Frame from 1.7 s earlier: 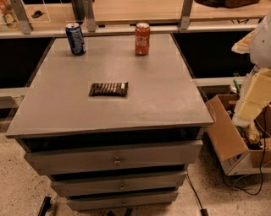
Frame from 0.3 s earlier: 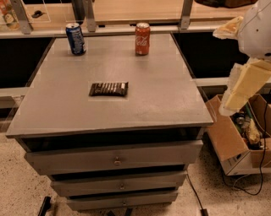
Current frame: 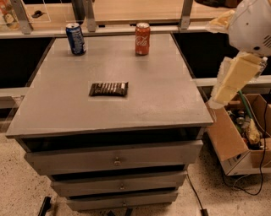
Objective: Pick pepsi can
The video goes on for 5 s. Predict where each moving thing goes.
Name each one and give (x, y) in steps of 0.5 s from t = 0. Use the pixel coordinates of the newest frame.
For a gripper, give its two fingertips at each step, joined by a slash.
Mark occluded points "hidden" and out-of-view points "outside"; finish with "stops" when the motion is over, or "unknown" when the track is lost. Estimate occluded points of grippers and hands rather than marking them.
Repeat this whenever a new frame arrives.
robot gripper: (213, 105)/(207, 27) (200, 97)/(201, 29) (183, 90)/(190, 28) (166, 82)/(179, 26) (153, 76)/(175, 27) (145, 72)/(179, 28) (140, 68)/(180, 28) (135, 65)/(177, 27) (127, 60)/(166, 24) (115, 58)/(153, 22) (105, 58)/(140, 25)

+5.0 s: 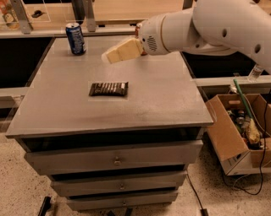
robot gripper: (105, 58)/(140, 25) (99, 58)/(134, 26) (93, 57)/(129, 25) (87, 55)/(123, 24) (81, 53)/(117, 24) (78, 53)/(114, 25) (75, 53)/(111, 26) (75, 53)/(111, 26) (75, 52)/(111, 26) (74, 52)/(110, 27) (72, 52)/(107, 27)

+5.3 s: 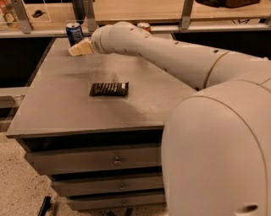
blue pepsi can: (76, 39) (76, 39) (76, 39) (76, 39) (76, 39) (75, 38) (76, 39) (77, 37) (78, 35) (81, 32) (87, 27)
robot gripper: (71, 51)/(106, 27) (70, 51)/(104, 27) (70, 49)/(104, 27) (69, 48)/(102, 27) (65, 46)/(97, 25) (63, 43)/(89, 25) (64, 37)/(78, 29) (65, 35)/(79, 27) (67, 33)/(80, 25) (70, 30)/(83, 22) (75, 23)/(89, 15)

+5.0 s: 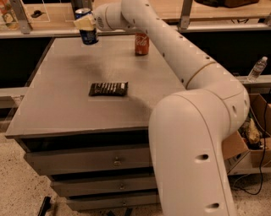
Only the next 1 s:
blue pepsi can: (87, 27) (93, 24) (100, 24)
robot gripper: (75, 23)/(89, 15) (81, 20)/(95, 12) (88, 20)/(102, 12)

